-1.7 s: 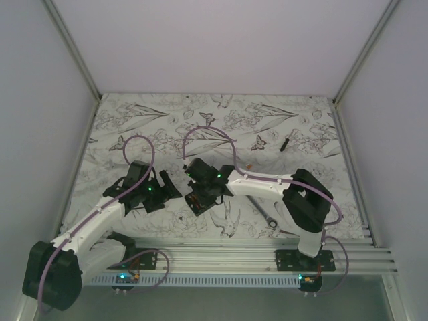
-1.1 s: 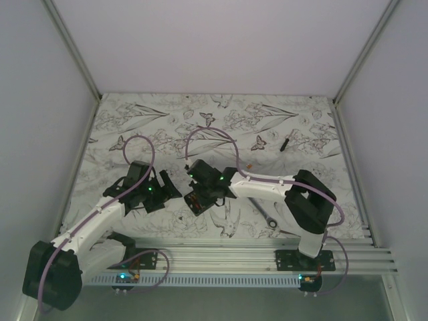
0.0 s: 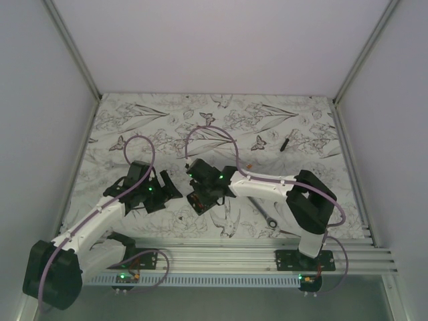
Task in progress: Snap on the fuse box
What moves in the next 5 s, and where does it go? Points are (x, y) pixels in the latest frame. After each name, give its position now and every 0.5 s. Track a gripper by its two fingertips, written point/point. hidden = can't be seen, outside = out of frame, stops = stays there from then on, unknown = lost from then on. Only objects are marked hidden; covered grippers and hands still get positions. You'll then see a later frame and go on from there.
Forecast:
left gripper: (183, 197)/(165, 208) (183, 197)/(164, 209) (183, 198)/(164, 209) (183, 198)/(164, 209) (183, 198)/(164, 209) (183, 198)/(163, 209) (183, 197)/(163, 209) (185, 193)/(166, 204) (187, 188)/(169, 199) stops
right gripper: (199, 197)/(203, 200) (220, 182)/(227, 183) (239, 167)/(249, 167) (241, 168)/(250, 168) (242, 168)/(251, 168) (243, 169)/(251, 169) (245, 170)/(252, 169) (242, 171)/(249, 170) (237, 172)/(245, 170) stops

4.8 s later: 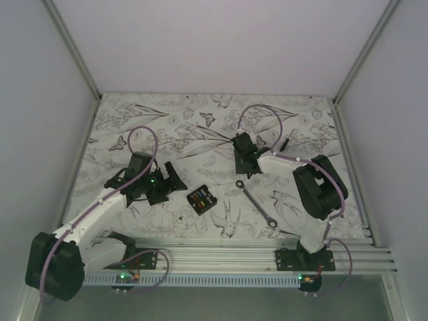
left gripper: (188, 189)/(169, 200) (188, 189)/(169, 200) (189, 189)/(169, 201) (189, 189)/(169, 201) (189, 189)/(169, 201) (189, 189)/(170, 200) (190, 187)/(172, 198) (196, 180)/(183, 189) (202, 174)/(195, 178) stops
right gripper: (237, 173)/(245, 173) (235, 174)/(244, 174) (234, 174)/(242, 174) (234, 174)/(241, 174) (233, 174)/(240, 174) (233, 175)/(237, 175) (228, 176)/(232, 177) (215, 177)/(219, 179) (204, 177)/(207, 179) (201, 177)/(203, 179) (204, 175)/(207, 179)

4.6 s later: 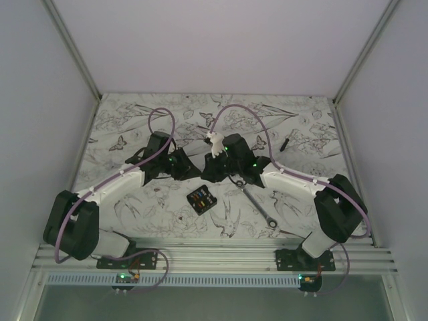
black fuse box: (202, 200) (202, 200) (202, 200) (202, 200) (211, 199) (217, 198) stops
small orange fuse: hidden (191, 189) (191, 189) hidden hidden (191, 189) (191, 189) (191, 189) (191, 188) (193, 185) (195, 179)
left gripper: (202, 174)/(200, 176) (199, 175)/(197, 178) (191, 183)/(182, 190) (170, 192)/(156, 206) (176, 194)/(160, 206) (184, 192)/(167, 200) (193, 188)/(177, 192) (198, 186)/(185, 188) (194, 187)/(189, 189) (195, 185)/(191, 186) (197, 177)/(194, 179)
right gripper: (201, 177)/(203, 179) (205, 175)/(208, 179) (201, 178)/(208, 185) (174, 193)/(186, 207) (184, 186)/(198, 203) (196, 173)/(210, 195) (222, 181)/(235, 189) (238, 187)/(252, 185) (238, 187)/(252, 186) (232, 187)/(245, 189) (214, 185)/(224, 195)

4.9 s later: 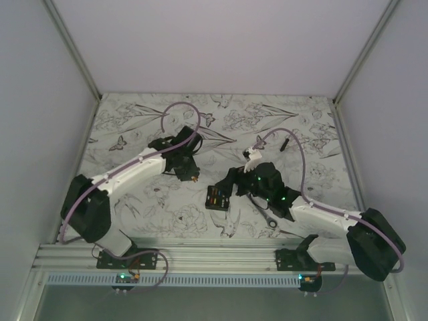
small orange fuse: (195, 179) (199, 179) (202, 180) (204, 179) (209, 178) (212, 183) (213, 188) hidden hidden (213, 188) (211, 191)
left gripper: (197, 177)/(193, 179) (201, 177)/(198, 180) (204, 177)/(201, 180) (204, 176)/(202, 179) (207, 176)/(205, 179) (212, 182)/(211, 185) (214, 184)/(213, 187) (215, 185)/(213, 188) (215, 187)/(214, 189) (215, 188)/(213, 190) (211, 190)/(209, 192)
right gripper: (215, 185)/(225, 196) (206, 183)/(214, 191) (200, 182)/(205, 187) (203, 180)/(205, 183) (209, 180)/(209, 183) (212, 184)/(213, 187) (214, 187)/(215, 190) (214, 187)/(215, 190) (214, 188)/(215, 191) (215, 185)/(216, 190) (224, 187)/(229, 194)

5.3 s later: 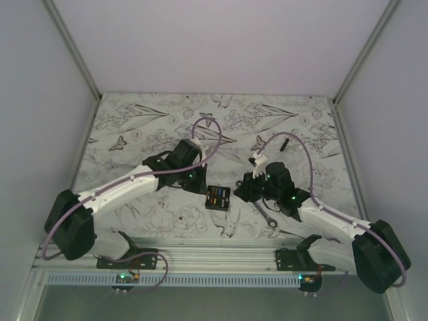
left gripper: (208, 193)/(205, 195) (208, 196)/(205, 197) (207, 195)/(204, 195) (210, 196)/(206, 196) (211, 197)/(207, 197) (211, 198)/(207, 197) (211, 198)/(207, 197) stops
right gripper: (234, 192)/(243, 200) (231, 205)/(239, 211) (221, 203)/(229, 209) (237, 193)/(242, 203) (248, 189)/(250, 202) (252, 187)/(253, 201) (257, 186)/(256, 200) stops

